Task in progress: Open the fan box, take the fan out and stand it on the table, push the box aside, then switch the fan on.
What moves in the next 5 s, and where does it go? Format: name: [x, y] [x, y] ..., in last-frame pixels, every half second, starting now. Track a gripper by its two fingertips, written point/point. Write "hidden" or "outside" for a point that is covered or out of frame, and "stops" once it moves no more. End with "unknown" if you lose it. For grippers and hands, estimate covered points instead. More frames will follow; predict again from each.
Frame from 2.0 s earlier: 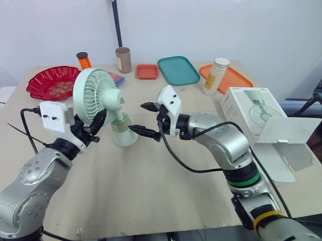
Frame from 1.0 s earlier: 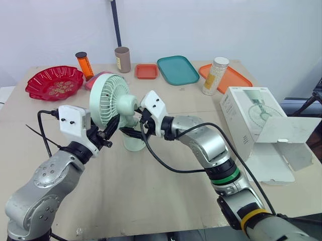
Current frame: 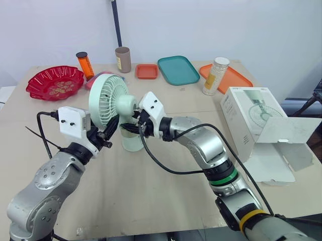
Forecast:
mint green desk fan: [116, 110] [115, 110] [114, 110] [115, 113] [119, 121] [119, 129] [112, 129] [116, 132] [122, 135] [126, 136] [130, 138]
left gripper: [99, 109]/[119, 114] [73, 97]/[98, 102] [50, 87]/[78, 90] [49, 99]/[76, 103] [66, 119]/[89, 132] [78, 129]/[96, 147] [77, 128]/[94, 148] [79, 127]/[95, 146] [82, 125]/[99, 144] [84, 124]/[101, 142] [85, 123]/[104, 141]
right gripper: [126, 112]/[120, 125] [125, 113]/[119, 126] [125, 113]/[119, 126] [125, 117]/[120, 129] [129, 121]/[125, 135] [129, 129]/[125, 143] [124, 130]/[119, 145] [129, 133]/[123, 148] [135, 136]/[130, 152] [139, 134]/[134, 155] [143, 133]/[139, 159]

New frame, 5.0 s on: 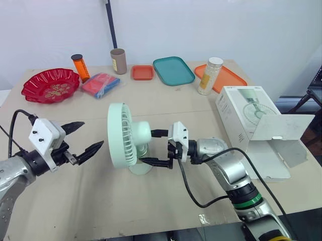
mint green desk fan: [130, 138] [129, 138] [129, 138] [128, 137] [127, 137] [127, 133] [128, 126] [129, 118] [126, 114] [125, 112] [130, 112]
left gripper: [85, 123]/[104, 141] [85, 122]/[104, 140] [85, 121]/[104, 139] [85, 121]/[104, 139] [85, 120]/[104, 138] [84, 120]/[104, 138] [84, 120]/[103, 138] [84, 120]/[103, 138] [84, 129]/[102, 148] [83, 142]/[101, 160] [87, 147]/[105, 164]
right gripper: [143, 133]/[139, 159] [142, 133]/[138, 157] [141, 132]/[137, 155] [140, 134]/[136, 152] [139, 138]/[136, 148] [139, 135]/[136, 144] [141, 129]/[137, 137] [142, 123]/[138, 130] [140, 121]/[136, 128] [137, 121]/[133, 129] [141, 122]/[138, 130]

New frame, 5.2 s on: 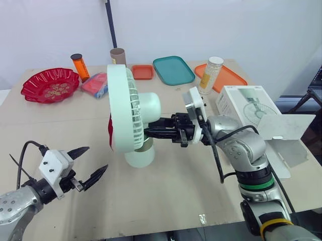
mint green desk fan: [133, 113] [130, 132] [128, 142] [127, 147] [125, 152] stops
left gripper: [90, 147]/[108, 165] [98, 153]/[108, 165] [102, 165]/[105, 168] [109, 167]/[110, 169] [117, 166]/[118, 168] [121, 166]/[122, 168] [124, 167]/[125, 169] stops
right gripper: [143, 123]/[141, 131] [141, 136]/[138, 146] [140, 143]/[137, 153] [139, 147]/[136, 157] [137, 150]/[134, 160] stops

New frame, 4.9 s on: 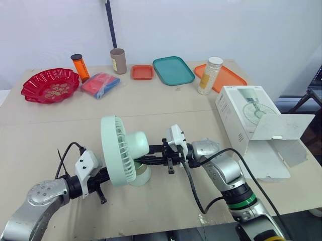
mint green desk fan: [125, 151] [125, 151] [125, 151] [125, 151] [125, 151] [124, 151] [123, 152] [122, 151] [121, 150] [118, 149] [119, 147]
left gripper: [124, 165]/[125, 167] [124, 166]/[125, 168] [124, 165]/[125, 167] [125, 165]/[126, 167] [125, 165]/[126, 167] [118, 163]/[119, 165] [103, 164]/[104, 166] [93, 172]/[94, 173] [88, 179]/[89, 181] [91, 177]/[92, 178] [94, 175]/[95, 176]
right gripper: [137, 150]/[134, 160] [137, 150]/[134, 160] [137, 150]/[134, 160] [137, 150]/[134, 160] [137, 150]/[134, 160] [136, 150]/[133, 161] [135, 151]/[132, 161] [135, 150]/[132, 160] [133, 149]/[130, 159] [130, 148]/[127, 158] [131, 146]/[128, 156]

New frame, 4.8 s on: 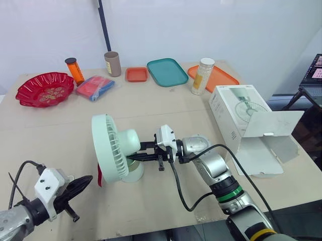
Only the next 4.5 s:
mint green desk fan: [117, 149] [122, 145] [139, 133] [148, 130] [151, 128] stops
left gripper: [92, 175]/[93, 177] [96, 174]/[97, 175] [100, 171]/[101, 173] [103, 173]/[104, 174] [104, 171]/[105, 172] [105, 170]/[106, 172] [106, 170]/[107, 171] [101, 169]/[105, 174] [93, 167]/[103, 179] [85, 168]/[101, 187]
right gripper: [129, 147]/[126, 157] [134, 144]/[130, 154] [149, 135]/[146, 144] [157, 131]/[154, 140] [160, 131]/[157, 139] [161, 129]/[158, 143] [161, 128]/[158, 148] [176, 130]/[170, 153] [198, 133]/[189, 157] [209, 137]/[197, 159]

